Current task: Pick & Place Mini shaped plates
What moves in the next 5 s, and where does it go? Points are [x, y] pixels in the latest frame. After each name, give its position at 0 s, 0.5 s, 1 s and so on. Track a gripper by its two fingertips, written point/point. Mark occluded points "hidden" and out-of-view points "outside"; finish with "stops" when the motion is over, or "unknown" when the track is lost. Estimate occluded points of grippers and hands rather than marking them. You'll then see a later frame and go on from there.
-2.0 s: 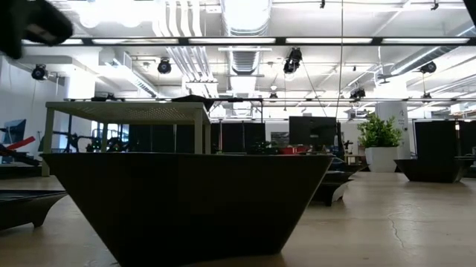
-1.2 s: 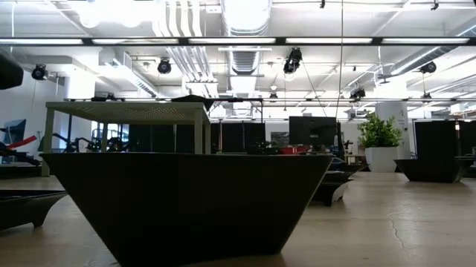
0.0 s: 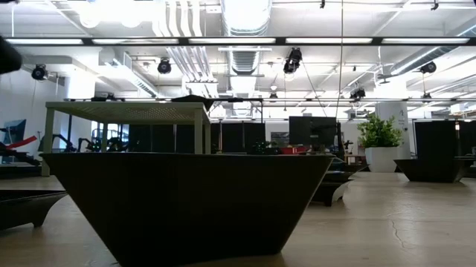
black square mini dish: hidden [81, 37] [153, 32] [178, 51] [188, 73] [196, 93] [196, 101] [193, 101] [190, 101] stops
robot's left gripper: outside [86, 42]/[86, 42] [137, 34]/[137, 34] [171, 72]/[171, 72] [180, 88]/[180, 88] [181, 90]/[181, 90] [179, 91]/[181, 90] [186, 89]/[188, 87] [181, 103]/[183, 102] [180, 97]/[182, 96] [168, 48]/[168, 47]

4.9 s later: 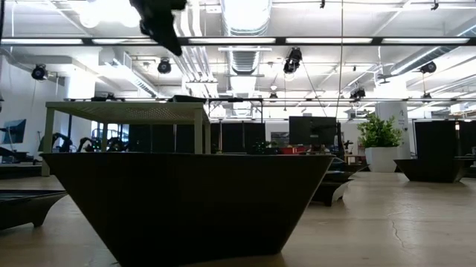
black footed rectangular mini plate: [13, 208] [13, 208] [13, 208] [13, 208] [13, 208] [13, 208] [13, 199] [12, 186] [20, 161] [53, 124] [119, 73]
robot's left gripper: [176, 54]/[177, 52] [127, 46]/[124, 44] [69, 72]/[57, 67] [17, 126]/outside outside outside outside outside outside [49, 100]/[49, 100] [111, 63]/[111, 63]

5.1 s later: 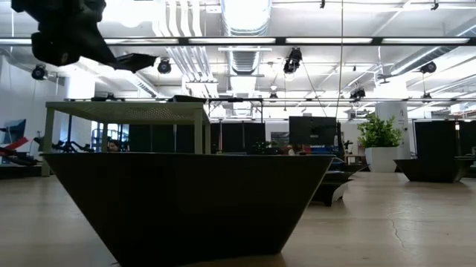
black footed rectangular mini plate: [132, 62] [121, 58] [101, 56] [108, 69] [116, 83] [119, 92] [121, 95] [120, 97] [120, 98] hidden hidden
robot's left gripper: [114, 61]/[114, 61] [108, 58]/[108, 58] [94, 59]/[94, 59] [96, 71]/[96, 71] [104, 87]/[104, 87] [107, 90]/[107, 90] [111, 85]/[111, 85] [108, 92]/[108, 92] [107, 93]/[107, 93] [106, 93]/[106, 93] [103, 93]/[109, 92]

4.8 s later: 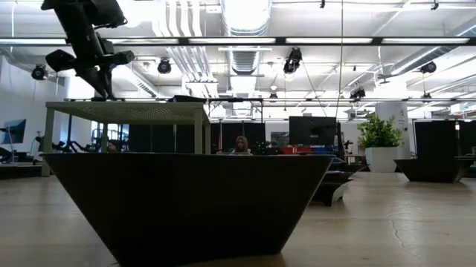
robot's left gripper: [104, 93]/[108, 92] [110, 77]/[115, 76] [117, 56]/[117, 56] [129, 50]/[129, 50] [138, 60]/[138, 60] [157, 91]/[157, 91] [161, 85]/[161, 85] stops
robot's right gripper: outside outside outside [260, 18]/[260, 18] [265, 69]/[265, 69] [277, 121]/[277, 121] [272, 137]/[277, 140] [266, 160]/[273, 164] [259, 162]/[264, 165] [258, 168]/[265, 172] [254, 175]/[259, 178]

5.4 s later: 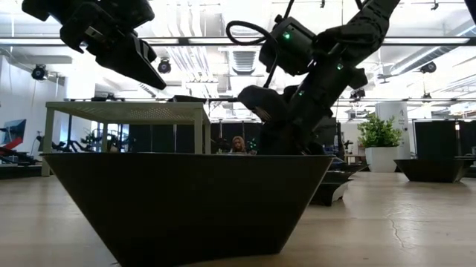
black teardrop mini dish: hidden [231, 150] [205, 100] [201, 92] [197, 86] [198, 86] [198, 82] [196, 78] [194, 75] stops
robot's left gripper: [160, 85]/[160, 85] [159, 84]/[159, 84] [171, 79]/[170, 76] [185, 79]/[187, 73] [177, 74]/[179, 68] [184, 71]/[187, 64] [182, 72]/[186, 68] [182, 72]/[186, 68] [182, 71]/[186, 67] [184, 69]/[187, 67] [186, 68]/[186, 68]
robot's right gripper: [252, 177]/[253, 178] [232, 142]/[232, 142] [207, 99]/[207, 99] [199, 85]/[199, 85] [200, 84]/[200, 84] [201, 84]/[201, 84] [202, 80]/[202, 80] [202, 76]/[202, 76] [200, 72]/[200, 72] stops

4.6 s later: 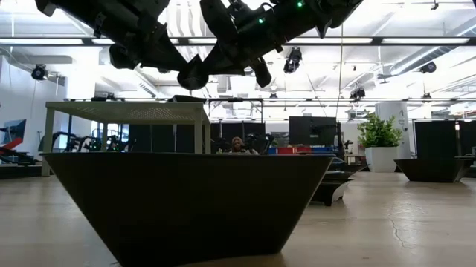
black teardrop mini dish: [193, 73] [192, 74] [191, 70] [188, 66] [171, 73] [153, 81] [136, 88] [137, 90] [138, 92] [138, 94] [139, 99]
robot's left gripper: [185, 68]/[186, 68] [186, 68]/[186, 68] [187, 64]/[187, 64] [185, 63]/[185, 63] [166, 58]/[166, 58] [133, 63]/[133, 63] [134, 84]/[134, 84] [140, 93]/[140, 93] [141, 87]/[141, 87] [138, 90]/[138, 90] [138, 95]/[138, 95]
robot's right gripper: [200, 70]/[200, 70] [199, 69]/[199, 70] [196, 58]/[203, 65] [196, 48]/[206, 57] [214, 27]/[223, 37] outside/[234, 10] stops

